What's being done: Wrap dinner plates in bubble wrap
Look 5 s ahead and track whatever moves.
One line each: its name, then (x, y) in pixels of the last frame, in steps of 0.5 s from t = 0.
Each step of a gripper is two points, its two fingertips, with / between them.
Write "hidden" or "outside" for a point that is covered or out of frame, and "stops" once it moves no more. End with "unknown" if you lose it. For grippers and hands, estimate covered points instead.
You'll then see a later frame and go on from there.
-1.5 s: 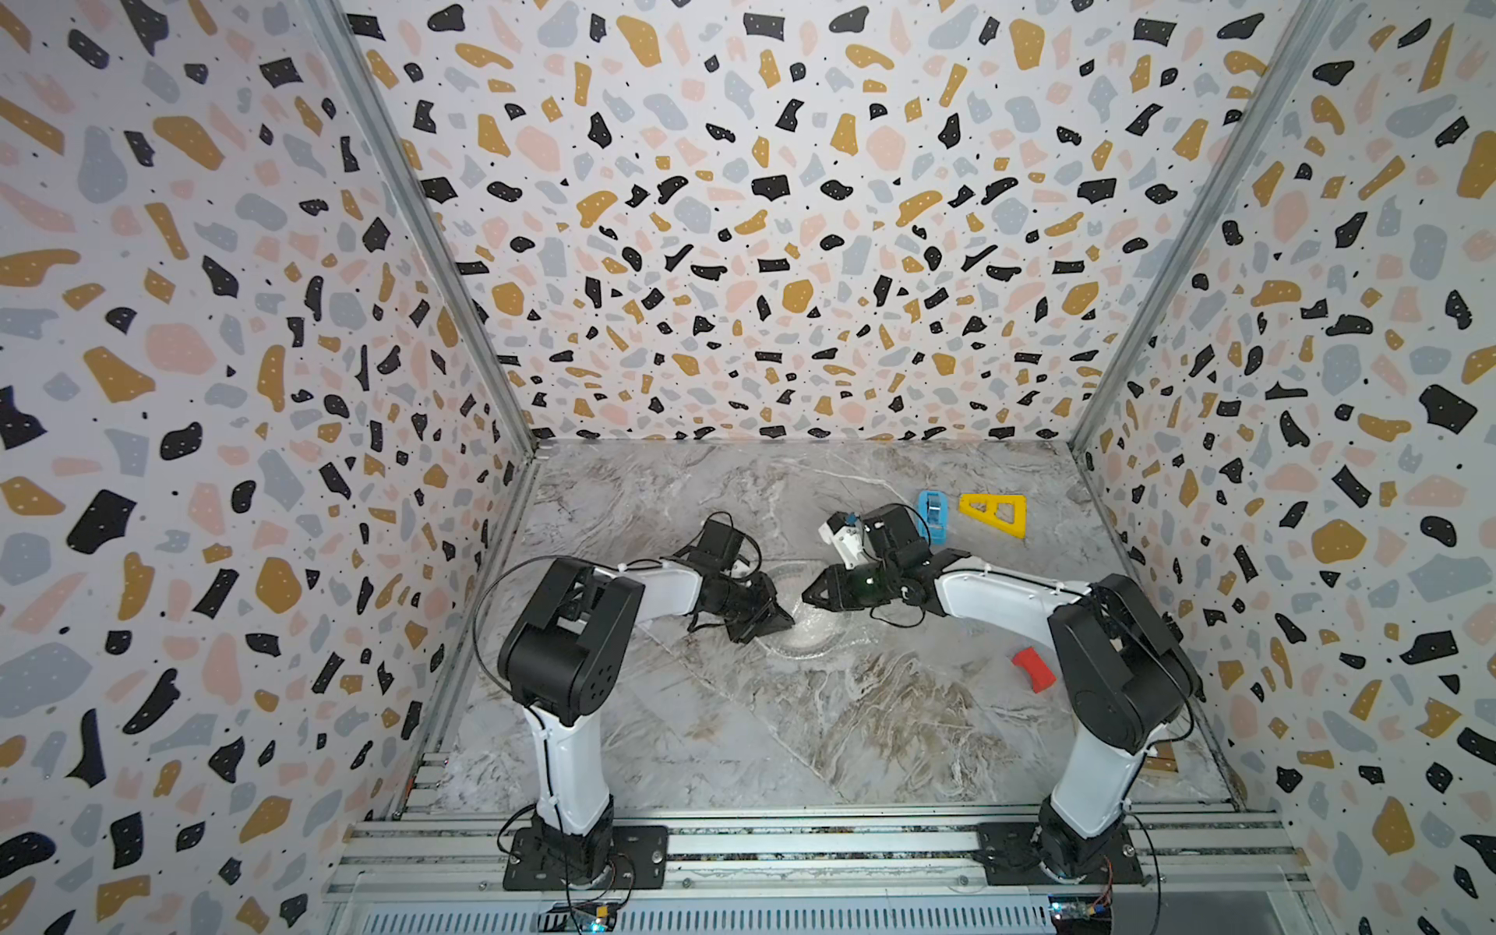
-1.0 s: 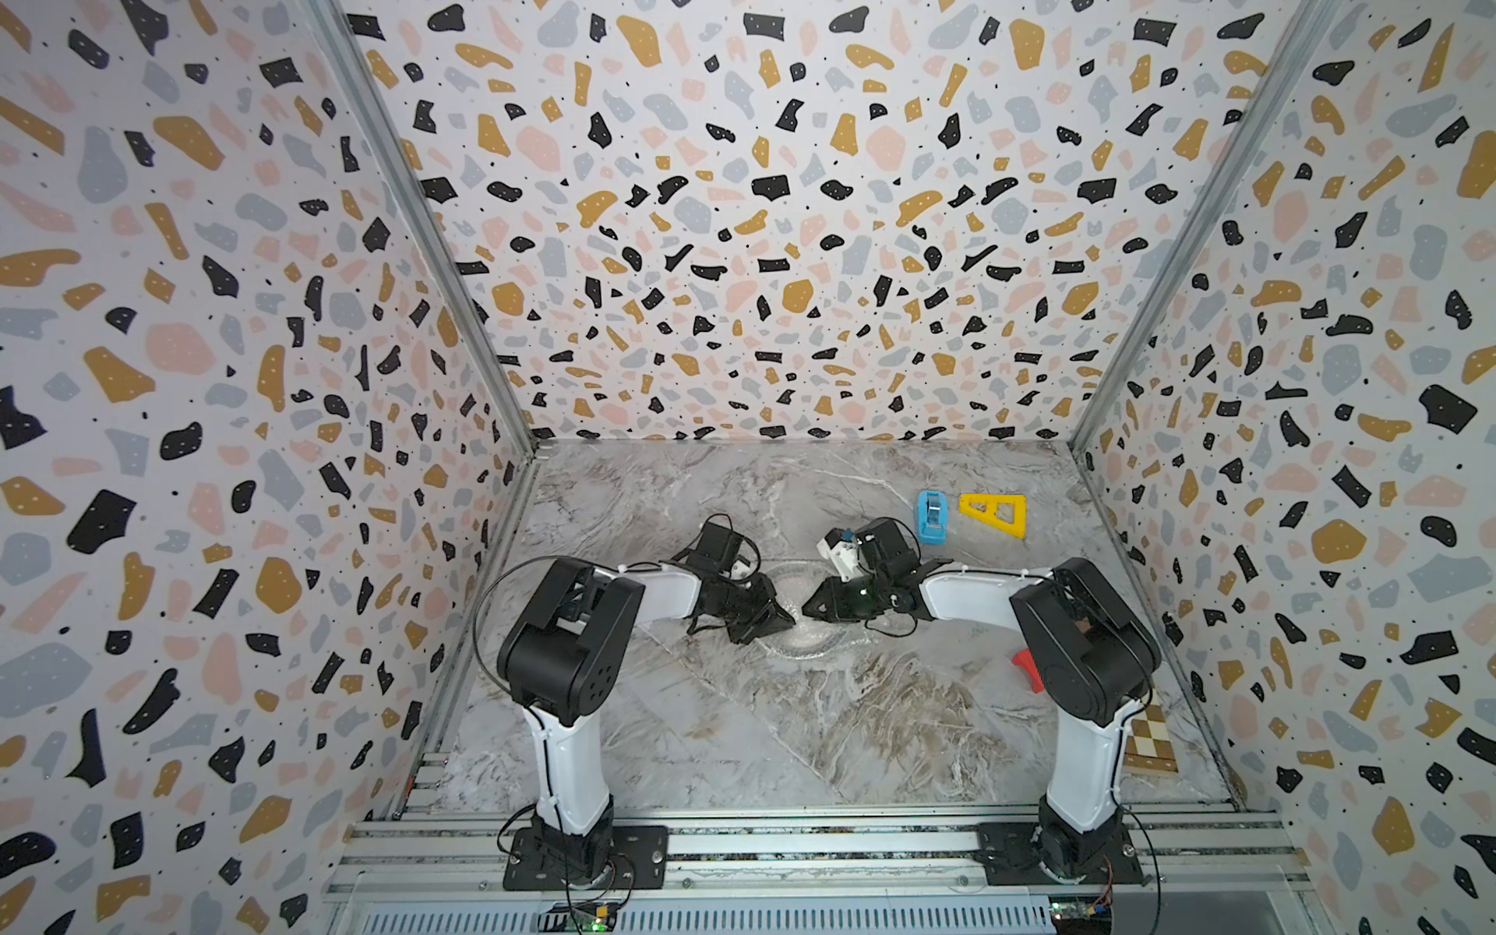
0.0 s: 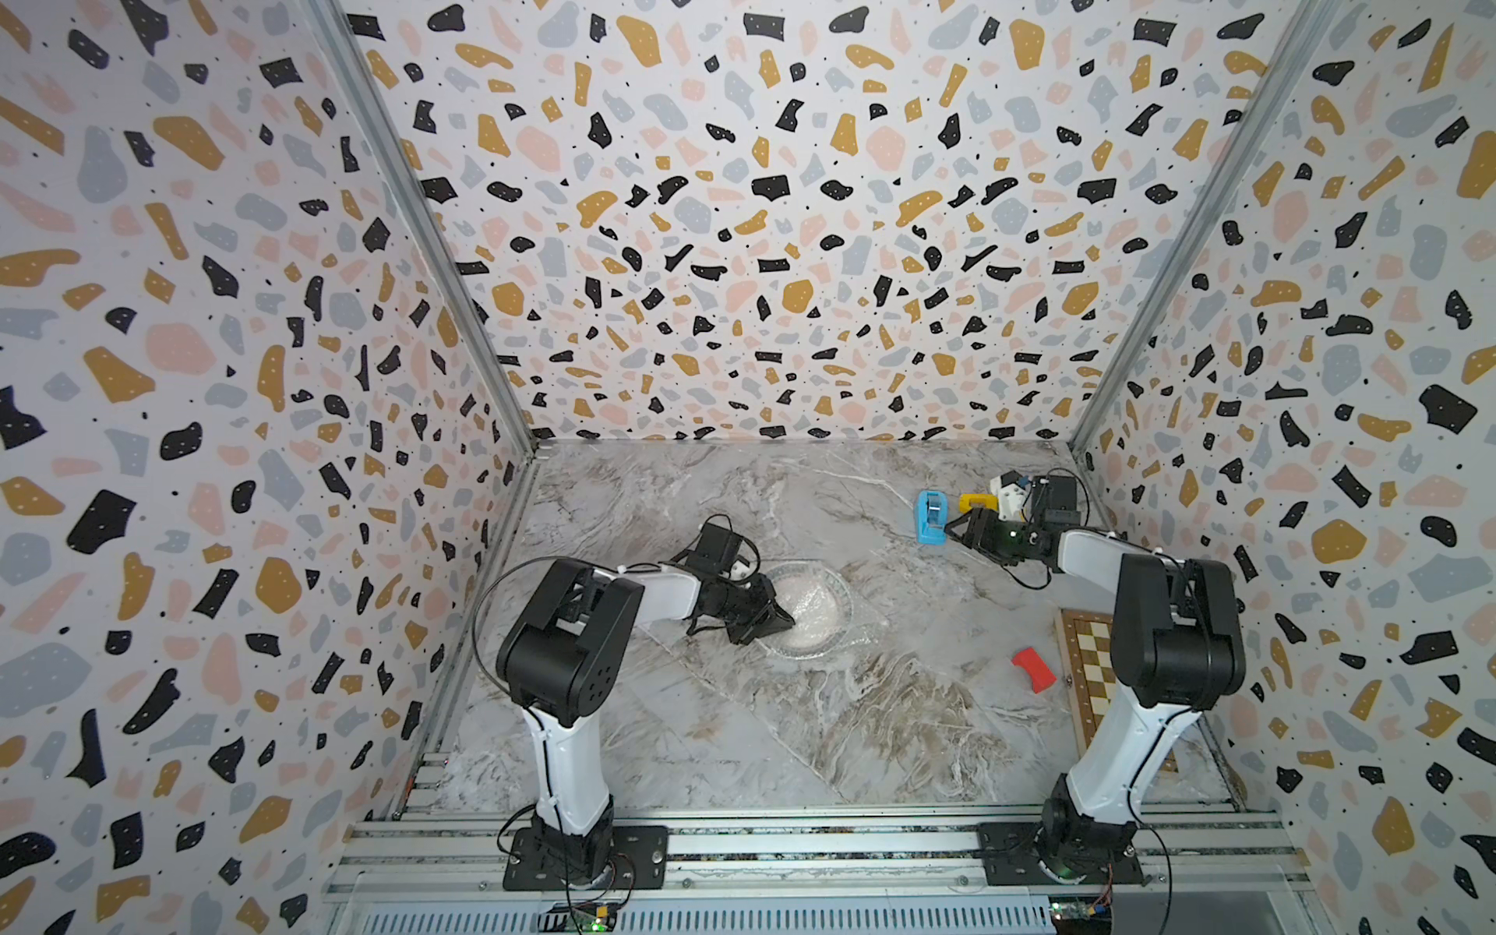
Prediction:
right gripper: (949, 535)/(944, 526) (941, 530)/(937, 522) (932, 525)/(929, 517) (930, 524)/(928, 517) (930, 524)/(928, 518) (930, 524)/(928, 519) (930, 524)/(928, 519) (930, 524)/(928, 519) (930, 517)/(928, 512) (930, 510)/(928, 505) (933, 524)/(928, 519)

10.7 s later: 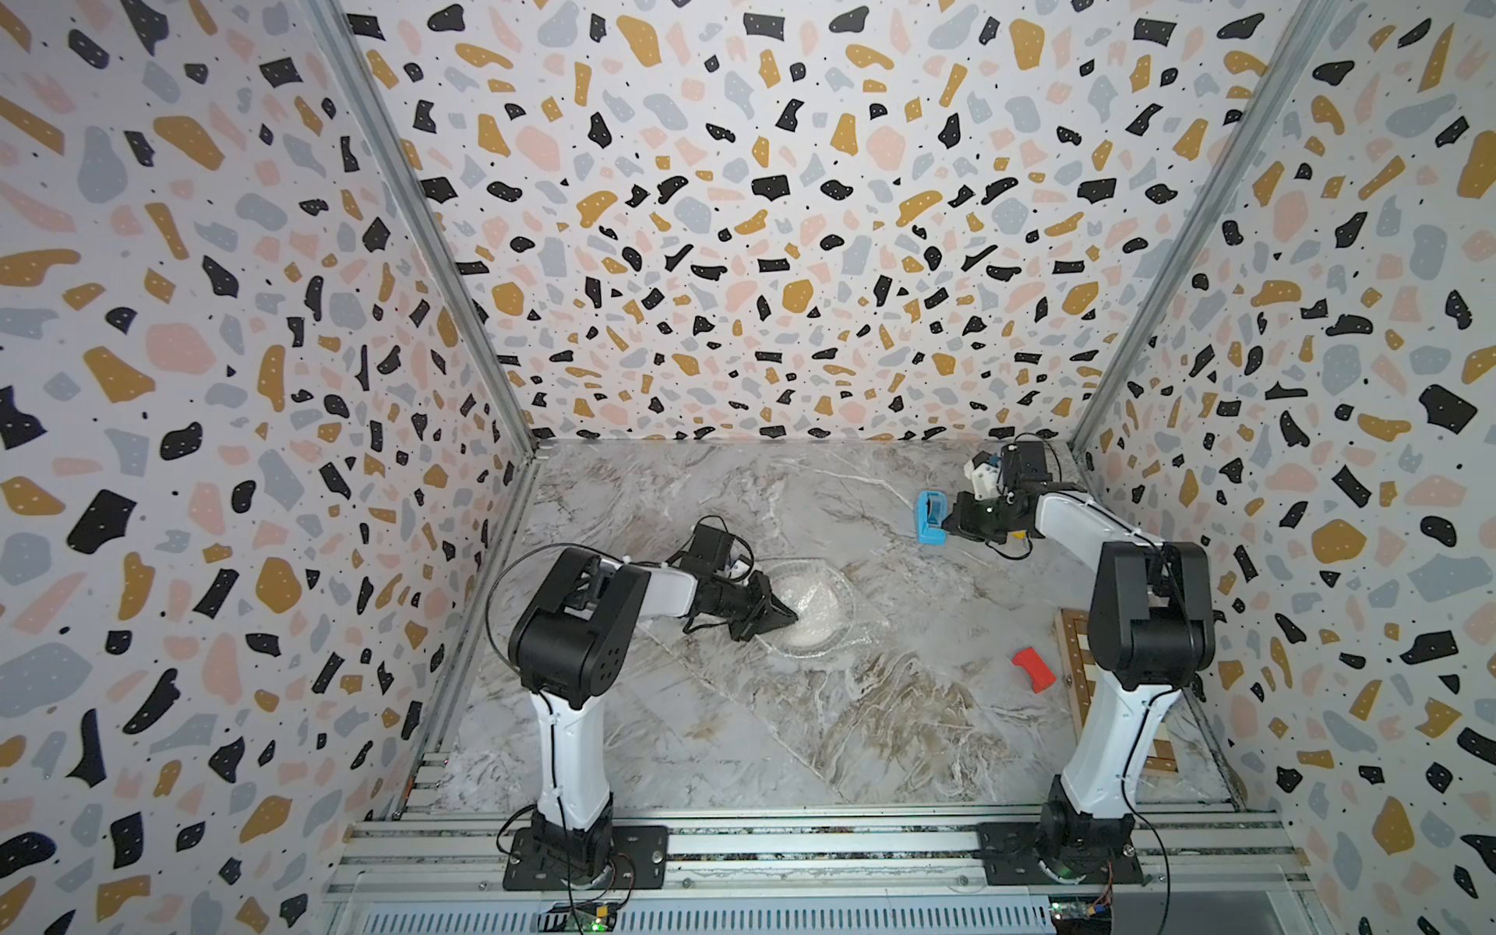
strip of clear tape: (937, 521) (935, 526) (935, 538) (935, 556) (932, 566) (930, 562) (928, 553) (923, 544) (922, 546) stops
right gripper: (942, 528)/(940, 524) (937, 533)/(935, 528) (940, 549)/(937, 545) (937, 573)/(935, 568) (931, 585)/(928, 581) (928, 579)/(926, 574) (928, 561)/(928, 556) (921, 544)/(921, 539) (920, 547)/(920, 542) stops

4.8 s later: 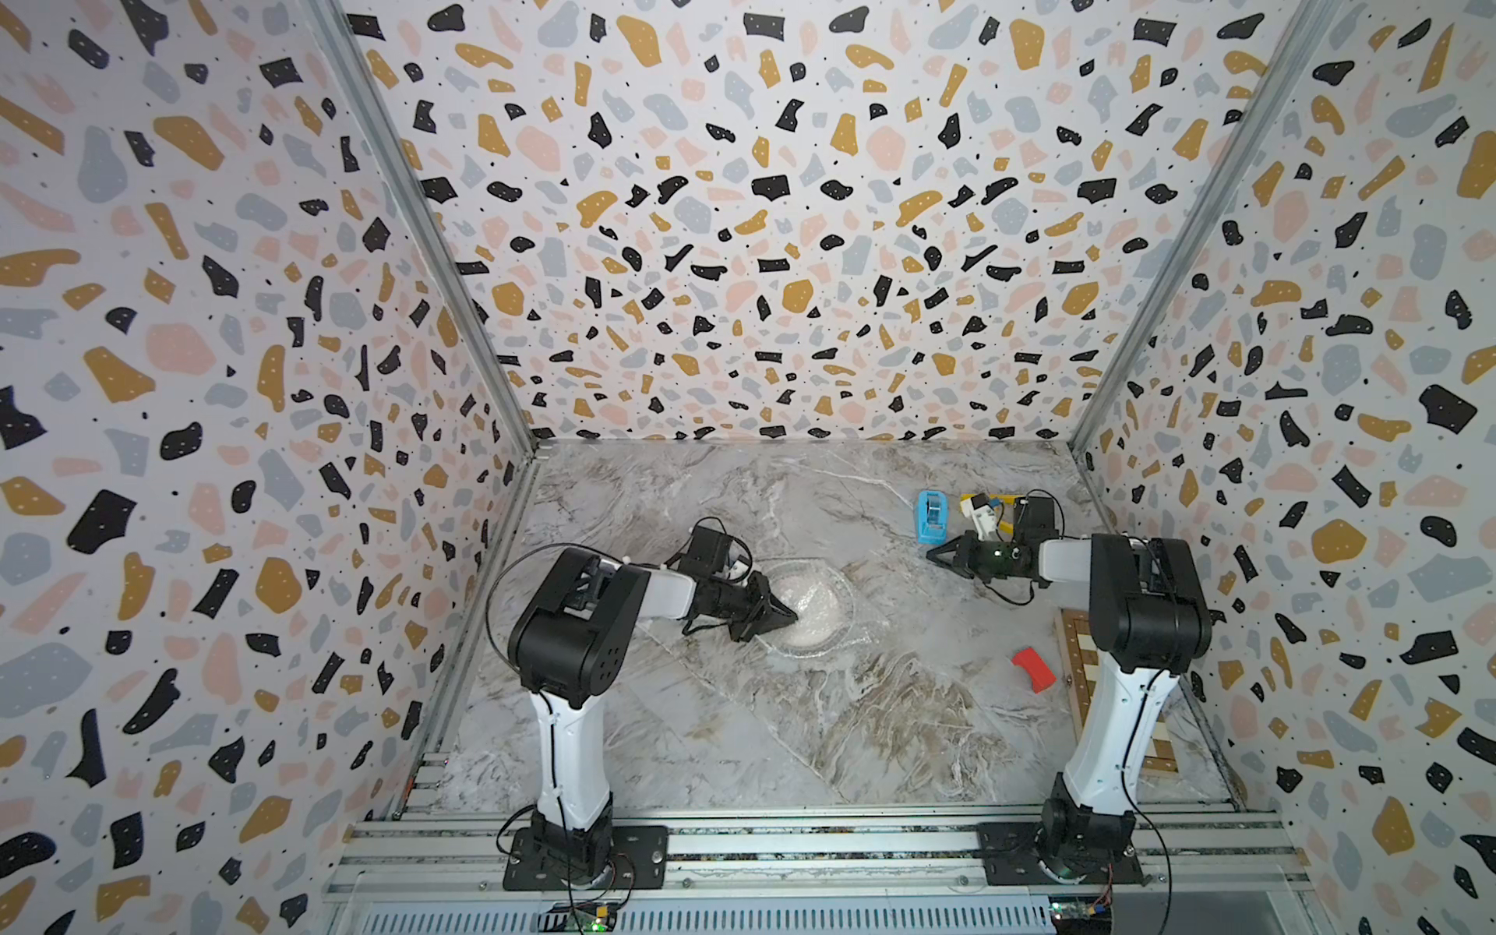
strip of clear tape: (926, 556) (935, 552) (937, 546) (931, 559) (940, 566) (949, 572) (951, 582) (857, 607) (811, 613) (809, 631) (817, 642)
right gripper: (926, 556)/(926, 552) (935, 552)/(935, 547) (939, 543)/(937, 539) (931, 559)/(931, 554) (941, 567)/(940, 562) (952, 575)/(949, 570) (954, 584)/(951, 577) (859, 605)/(857, 600) (812, 609)/(810, 605) (810, 630)/(806, 625) (823, 646)/(818, 642)

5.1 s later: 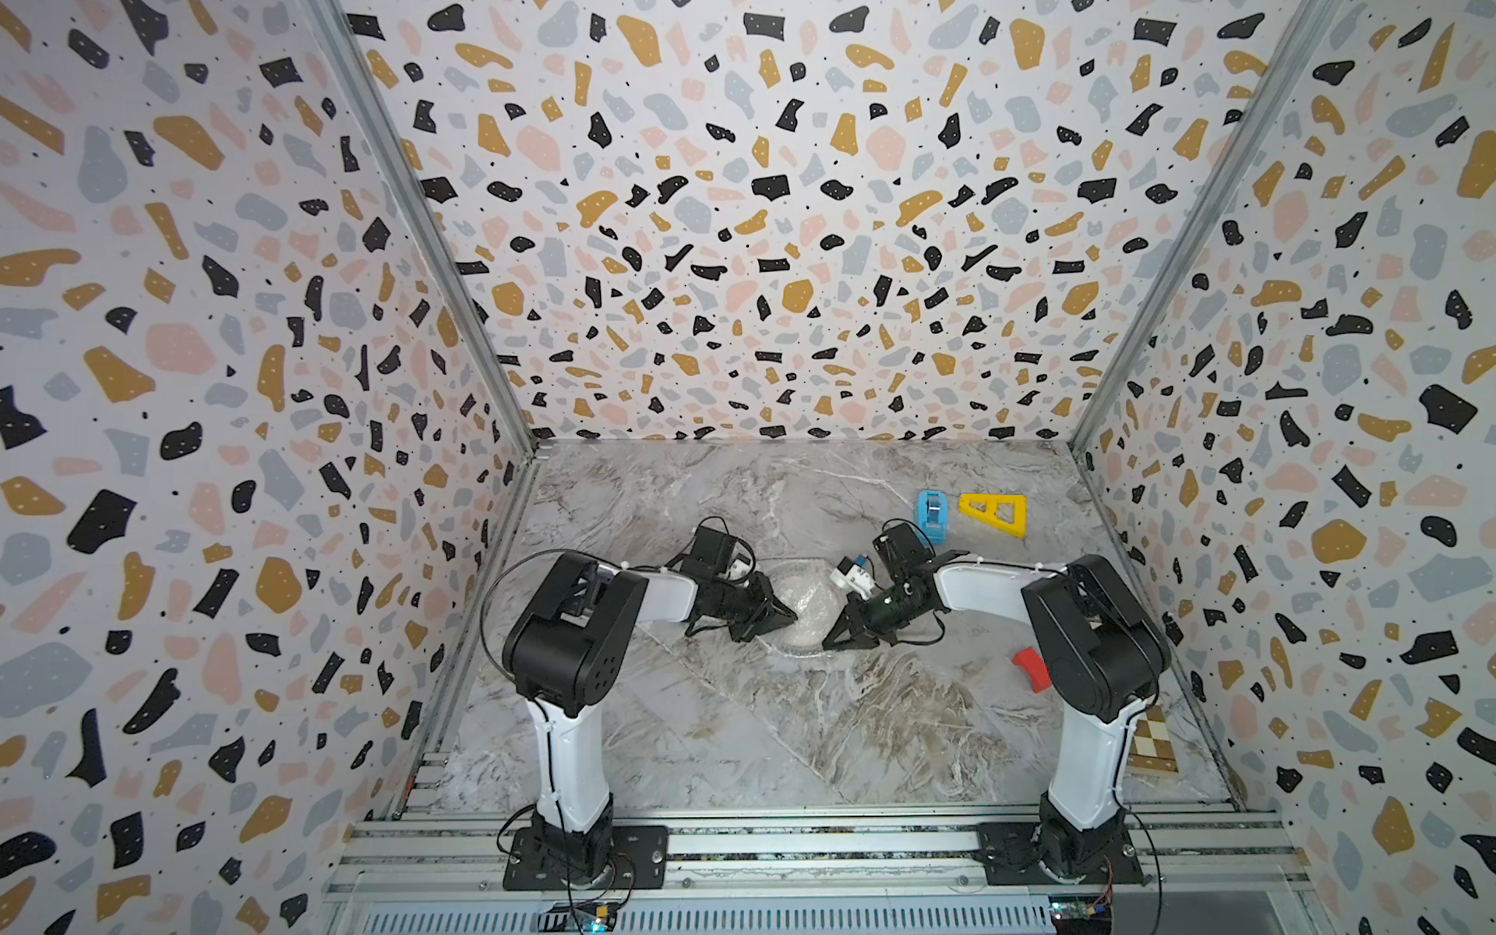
left gripper: (797, 622)/(797, 617) (797, 622)/(797, 617) (797, 622)/(797, 617) (797, 622)/(797, 617) (797, 622)/(797, 617) (797, 622)/(797, 617) (793, 624)/(797, 615) (777, 607)/(788, 594) (790, 596)/(797, 581) (819, 619)/(823, 610) (813, 633)/(816, 626)
right gripper: (825, 647)/(820, 643) (825, 642)/(822, 637) (829, 631)/(825, 625) (806, 608)/(801, 601) (807, 639)/(802, 633) (812, 647)/(808, 643) (813, 642)/(809, 637) (815, 639)/(812, 634) stops

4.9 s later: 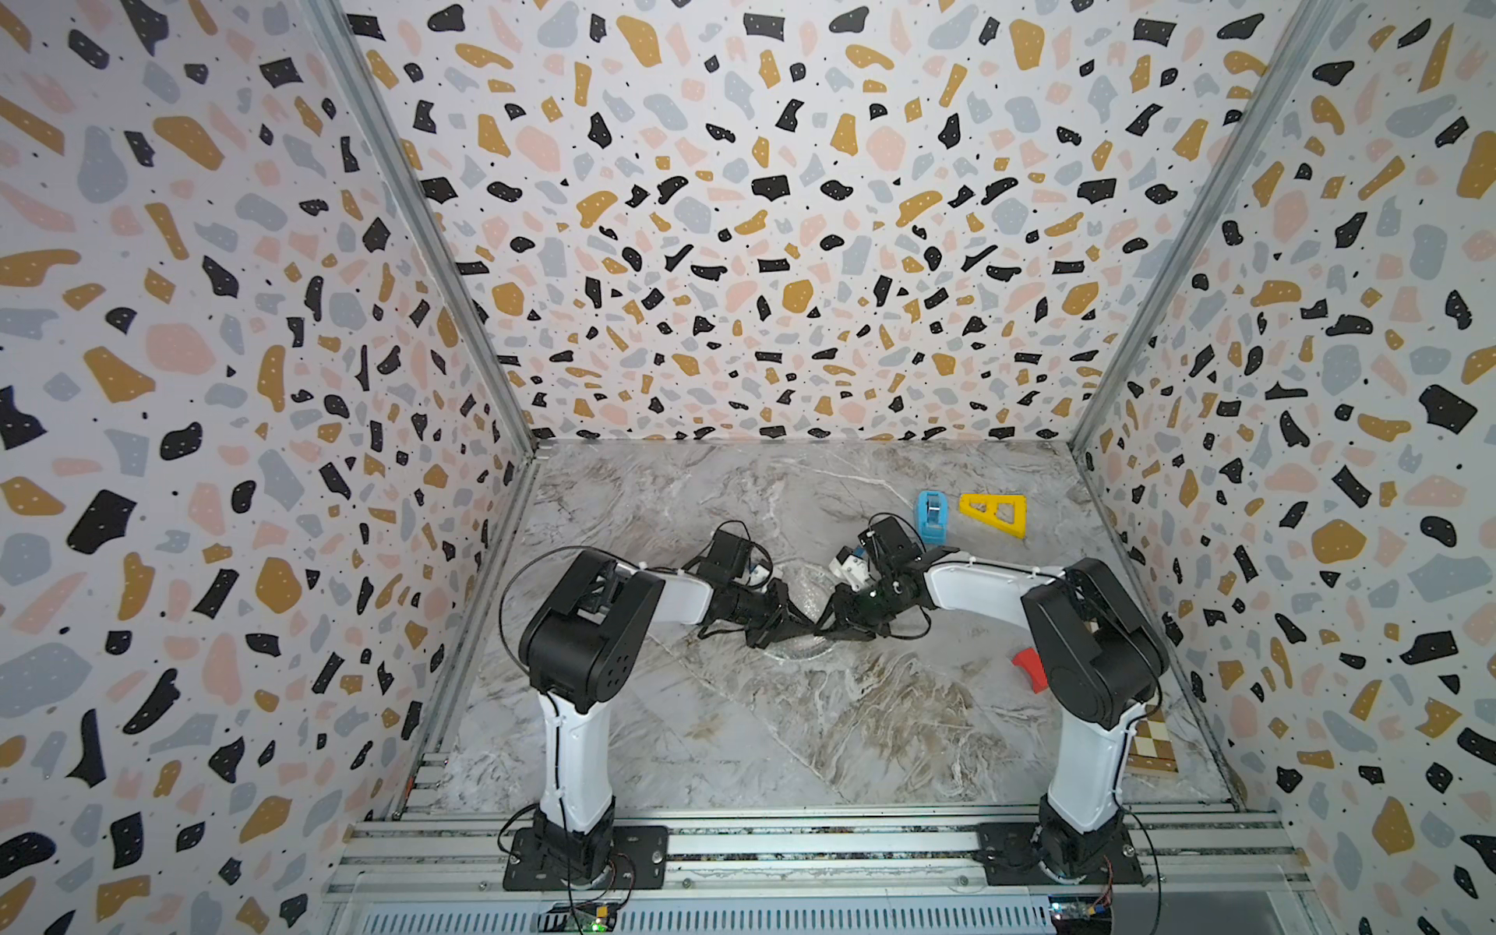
left gripper: (813, 633)/(816, 626) (813, 632)/(816, 626) (813, 631)/(816, 626) (808, 625)/(811, 618) (797, 615)/(801, 605) (768, 596)/(774, 585) (706, 553)/(713, 537) (646, 569)/(633, 531) (648, 587)/(641, 547) (651, 618)/(646, 581) (657, 622)/(652, 584)
right gripper: (818, 633)/(816, 629) (827, 626)/(823, 620) (828, 631)/(824, 624) (824, 645)/(819, 638) (827, 641)/(822, 634) (864, 617)/(857, 604) (948, 576)/(938, 547) (987, 614)/(1000, 578) (982, 624)/(996, 579) (980, 621)/(994, 574) (972, 615)/(984, 570)

